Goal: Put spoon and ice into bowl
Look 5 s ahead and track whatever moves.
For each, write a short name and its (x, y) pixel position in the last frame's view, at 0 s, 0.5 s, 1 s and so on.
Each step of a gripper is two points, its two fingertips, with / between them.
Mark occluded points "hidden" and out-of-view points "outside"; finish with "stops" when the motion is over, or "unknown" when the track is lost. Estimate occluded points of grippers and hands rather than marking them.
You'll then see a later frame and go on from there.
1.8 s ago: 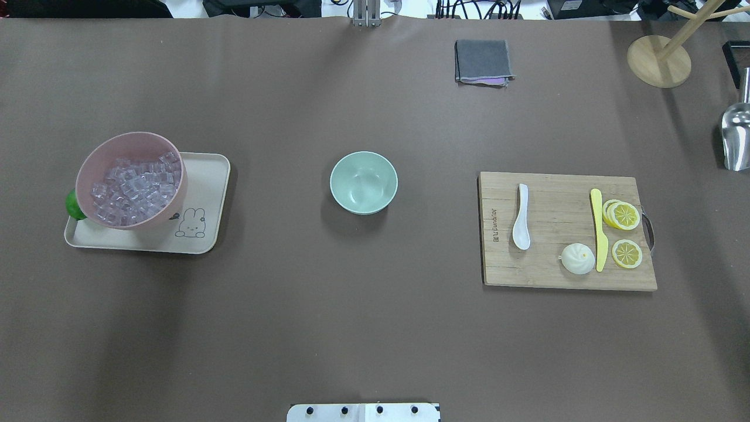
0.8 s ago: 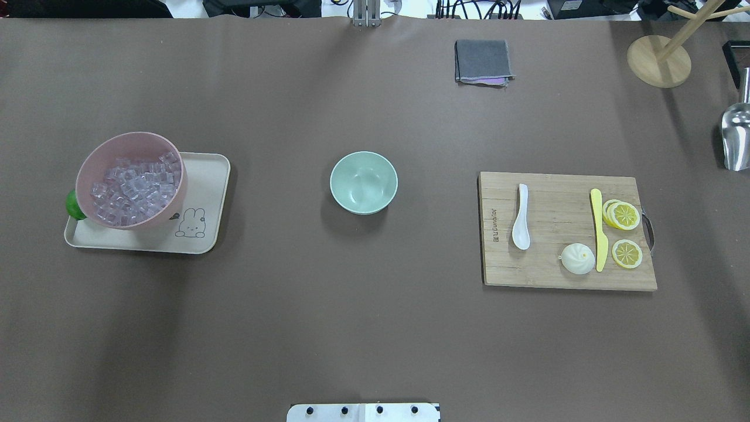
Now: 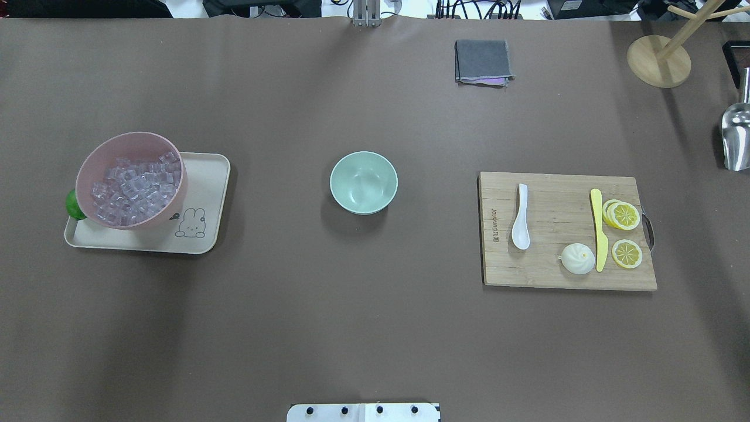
white ceramic spoon: (521, 220) (521, 220) (521, 220) (521, 220) (520, 220) (520, 220) (520, 220) (520, 220) (520, 220) (517, 219) (475, 206)
robot's left gripper: outside outside outside outside outside outside (8, 121)/(55, 117) (75, 125)/(121, 119) (82, 125)/(128, 117) stops
robot's right gripper: outside outside outside outside outside (656, 171)/(705, 173) (563, 184)/(607, 187) (524, 190)/(558, 194) (508, 199)/(538, 202) (511, 208)/(531, 210) (504, 203)/(512, 204)

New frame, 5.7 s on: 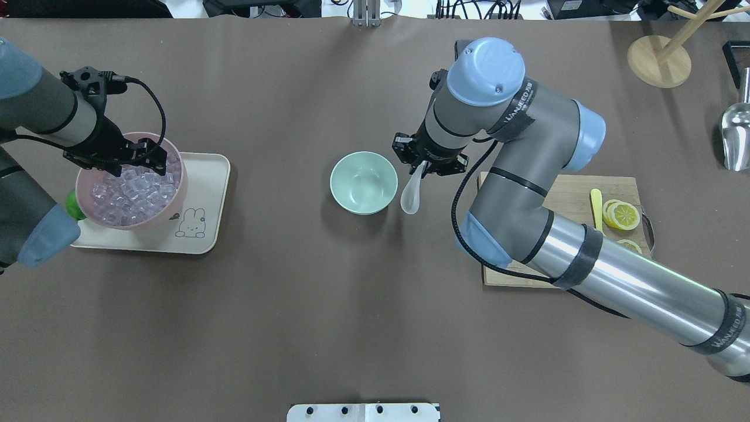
white ceramic spoon: (414, 188) (391, 191) (368, 195) (354, 194) (349, 188) (350, 182) (357, 177) stops
clear ice cube: (132, 204) (132, 204) (132, 204) (132, 204) (132, 204) (132, 204) (132, 205) (134, 207) (137, 211) (139, 204) (139, 189)
clear ice cube: (121, 203) (121, 203) (121, 203) (121, 203) (121, 203) (121, 203) (121, 204) (123, 206) (128, 211) (131, 204) (132, 189)
robot's left gripper: (119, 171)/(161, 169) (133, 181)/(159, 181) (131, 187)/(149, 187) (135, 189)/(139, 189) (133, 191)/(134, 191) (110, 192)/(145, 192) (107, 194)/(144, 194) (112, 199)/(148, 199) (119, 207)/(151, 207) (125, 210)/(148, 210) (124, 196)/(148, 195)
robot's right gripper: (415, 172)/(423, 174) (377, 168)/(384, 171) (363, 176)/(371, 179) (360, 179)/(367, 182) (356, 170)/(363, 173) (354, 162)/(363, 167) (345, 149)/(378, 166) (375, 132)/(417, 152) (413, 118)/(456, 138) (425, 110)/(469, 133) (443, 101)/(489, 124)

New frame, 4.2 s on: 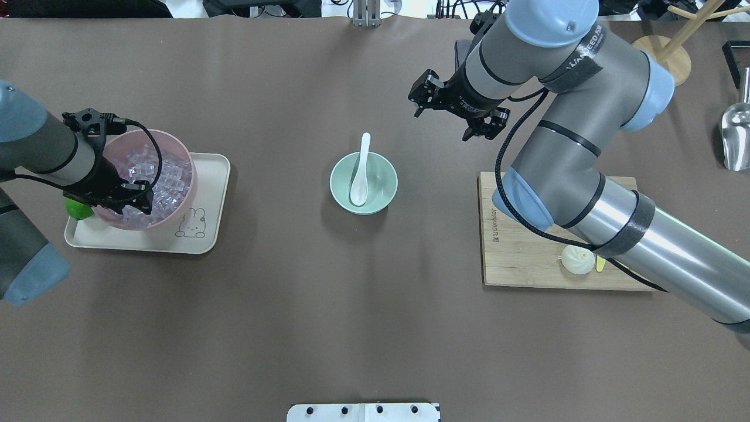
clear ice cube: (138, 213) (139, 198) (141, 182) (207, 155) (341, 156) (377, 195) (376, 193) stops
clear ice cube: (130, 213) (131, 198) (135, 182) (200, 156) (332, 159) (359, 203) (359, 200) stops
robot's left gripper: (122, 209)/(149, 209) (126, 210)/(149, 210) (133, 180)/(156, 178) (225, 149)/(249, 146) (328, 154)/(351, 149) (332, 162)/(368, 155) (224, 157)/(269, 158) (38, 132)/(89, 149) outside outside outside
robot's right gripper: (420, 114)/(464, 136) (427, 109)/(471, 131) (472, 97)/(519, 118) (601, 100)/(649, 115) (690, 121)/(738, 128) (714, 127)/outside (737, 130)/outside outside outside outside outside

